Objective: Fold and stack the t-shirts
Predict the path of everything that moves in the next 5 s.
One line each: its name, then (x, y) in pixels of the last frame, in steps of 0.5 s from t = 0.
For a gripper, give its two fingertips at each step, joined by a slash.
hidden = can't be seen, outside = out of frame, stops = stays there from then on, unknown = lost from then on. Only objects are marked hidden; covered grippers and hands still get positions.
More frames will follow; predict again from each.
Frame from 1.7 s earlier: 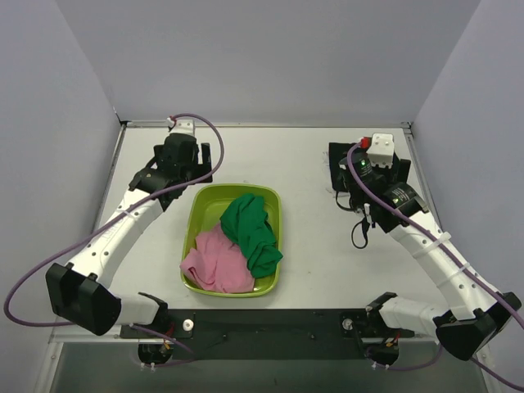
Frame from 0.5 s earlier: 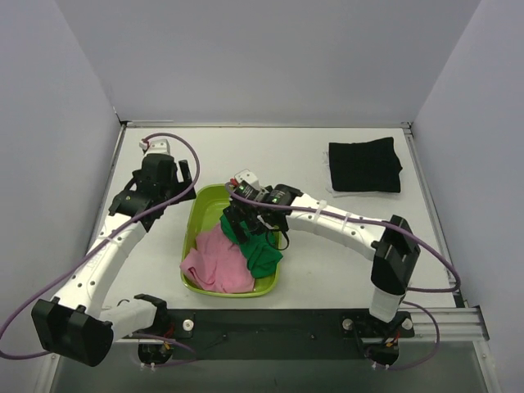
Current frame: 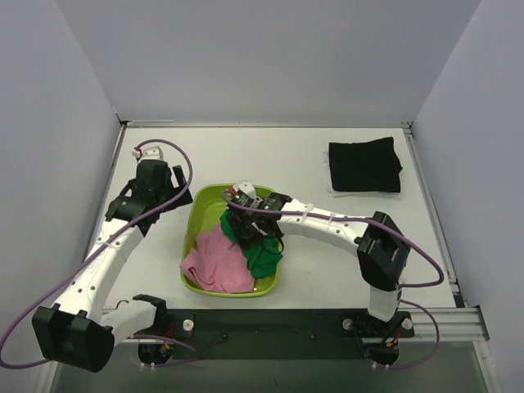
green t-shirt: (251, 235) (290, 201) (329, 166) (357, 203) (340, 219) (342, 231) (342, 237) (343, 244) stops
lime green plastic tub: (232, 240) (232, 240) (232, 240) (233, 240) (239, 241) (247, 242) (249, 242) (250, 238) (244, 220) (217, 192) (190, 167)
pink t-shirt: (224, 259) (225, 257) (226, 256) (227, 255) (233, 256) (241, 258) (242, 258) (244, 252) (236, 233) (208, 206) (181, 180)
left gripper: (133, 180)/(178, 167) (152, 176)/(194, 168) (171, 171)/(211, 170) (235, 205)/(268, 209) (270, 235)/(289, 239) (286, 236)/(302, 239) (288, 238)/(305, 241) (293, 249)/(301, 250) (283, 235)/(289, 237) (251, 204)/(258, 205) (222, 175)/(228, 176)
right gripper: (236, 229)/(244, 228) (290, 195)/(297, 193) (345, 161)/(350, 159) (351, 176)/(355, 175) (340, 194)/(345, 192) (334, 199)/(340, 197) (336, 197)/(361, 196) (337, 195)/(385, 195) (335, 193)/(385, 195) (328, 194)/(376, 195) (321, 195)/(367, 196)

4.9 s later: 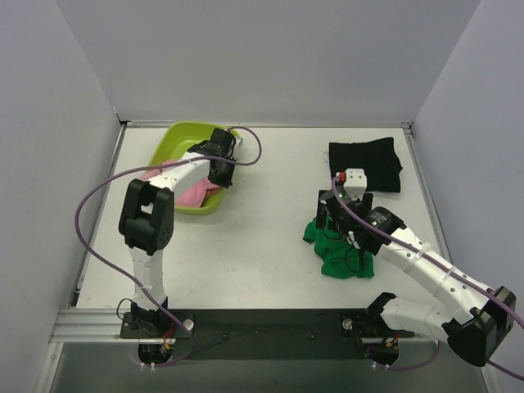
lime green plastic tub: (192, 168) (172, 158) (151, 148) (149, 147) (149, 147) (149, 147) (147, 146) (144, 145) (141, 145) stops
pink t-shirt: (183, 182) (165, 171) (146, 160) (144, 159) (144, 159) (144, 159) (142, 157) (139, 156) (137, 156) stops
left gripper: (224, 176)/(230, 178) (207, 165)/(213, 167) (189, 155)/(195, 156) (179, 135)/(205, 134) (180, 143)/(216, 139) (187, 189)/(216, 179) (179, 183)/(208, 170) (176, 175)/(205, 161) (173, 165)/(202, 152) (171, 162)/(200, 149) (179, 196)/(208, 185)
right gripper: (322, 195)/(368, 196) (315, 197)/(360, 197) (308, 200)/(351, 198) (303, 202)/(346, 200) (301, 206)/(344, 204) (300, 212)/(343, 209) (297, 217)/(341, 213) (293, 218)/(337, 210) (289, 220)/(333, 207) (286, 223)/(327, 207) (290, 233)/(311, 226)

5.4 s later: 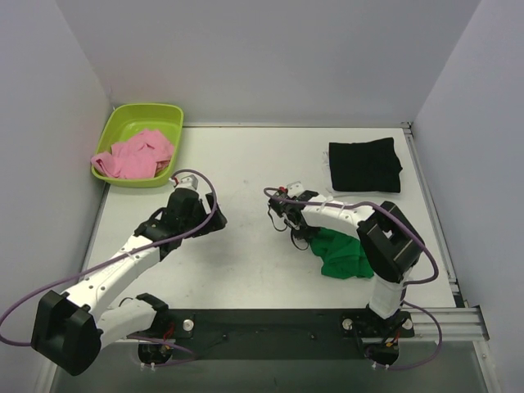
green t-shirt: (344, 243) (304, 237) (241, 208) (256, 219) (273, 231) (281, 235) stops
left gripper: (183, 205)/(211, 195) (182, 203)/(208, 192) (200, 199)/(206, 200) (201, 206)/(210, 208) (201, 213)/(213, 217) (204, 215)/(215, 220) (209, 213)/(215, 218) stops
right gripper: (300, 233)/(309, 231) (266, 210)/(270, 208) (277, 179)/(281, 177) (269, 206)/(289, 196) (261, 235)/(296, 216) (263, 249)/(305, 227) (273, 252)/(314, 233) (266, 253)/(303, 237) (254, 253)/(282, 246) (255, 251)/(272, 246) (257, 249)/(265, 247)

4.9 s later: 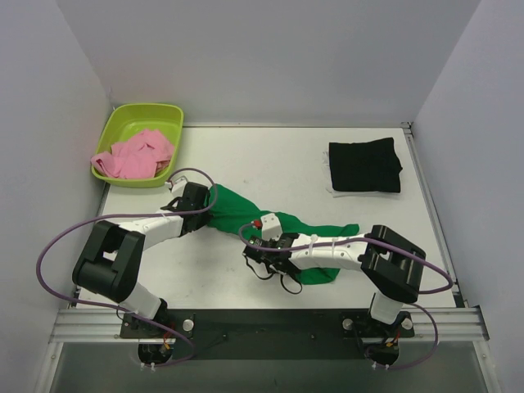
green t-shirt: (281, 234) (280, 235) (277, 234) (263, 220) (258, 222) (257, 206) (265, 159) (235, 186) (259, 233) (274, 224) (271, 208)
left gripper: (207, 214)/(211, 216) (206, 211)/(209, 214) (197, 199)/(200, 201) (164, 155)/(167, 158) (146, 144)/(149, 146) (129, 102)/(133, 105) (135, 79)/(139, 83) (75, 144)/(80, 147) (164, 121)/(168, 123) (204, 144)/(207, 148) (200, 133)/(202, 136)
right gripper: (257, 250)/(265, 247) (262, 246)/(266, 244) (281, 233)/(285, 231) (348, 191)/(352, 189) (380, 184)/(383, 181) (392, 120)/(396, 116) (404, 77)/(409, 74) (434, 98)/(439, 93) (389, 112)/(393, 108) (342, 126)/(347, 124) (323, 122)/(327, 120)

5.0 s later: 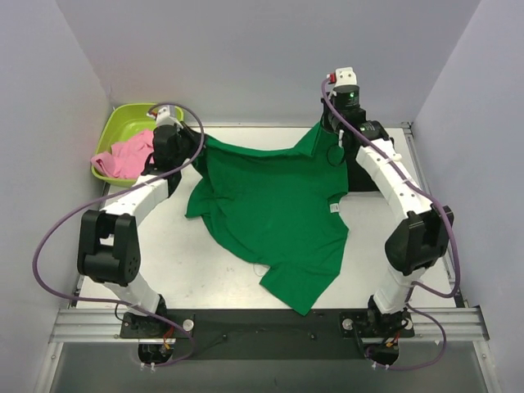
green t-shirt: (272, 211) (256, 161) (255, 187) (264, 201) (274, 205) (270, 202) (266, 199) (264, 196) stops
left gripper: (201, 135)/(204, 138) (175, 95)/(179, 97) (162, 89)/(166, 92) (185, 117)/(189, 120) (218, 151)/(220, 155) (210, 159)/(219, 163) (201, 165)/(217, 171) (190, 186)/(209, 193) (192, 195)/(203, 204) (198, 195)/(203, 200) (193, 198)/(197, 201)
right gripper: (323, 123)/(327, 121) (335, 105)/(340, 102) (360, 102)/(366, 99) (347, 112)/(352, 109) (323, 124)/(327, 122) (308, 139)/(328, 135) (294, 154)/(329, 147) (285, 184)/(333, 172) (296, 201)/(343, 192) (294, 209)/(341, 198) (292, 217)/(336, 207)

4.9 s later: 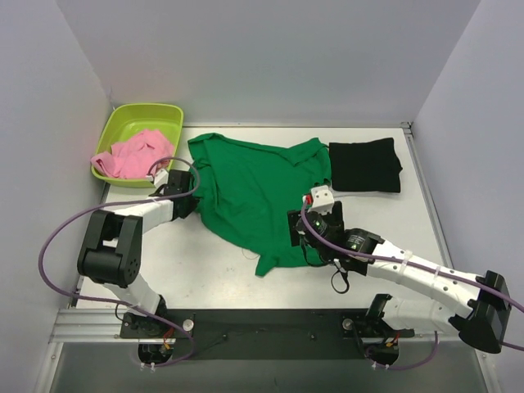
green t-shirt: (263, 196) (257, 197) (255, 197) (254, 196) (250, 189) (250, 189) (250, 189) (250, 190) (252, 192) stops
left gripper: (195, 198)/(199, 201) (176, 197)/(179, 200) (175, 200)/(178, 203) stops
right gripper: (292, 213)/(337, 203) (293, 244)/(329, 234) (298, 252)/(308, 249) (293, 231)/(300, 229) (268, 204)/(301, 194) (274, 224)/(314, 211) (266, 235)/(296, 222) (266, 238)/(275, 234) (274, 238)/(279, 236) (286, 209)/(295, 205) (261, 216)/(295, 199)

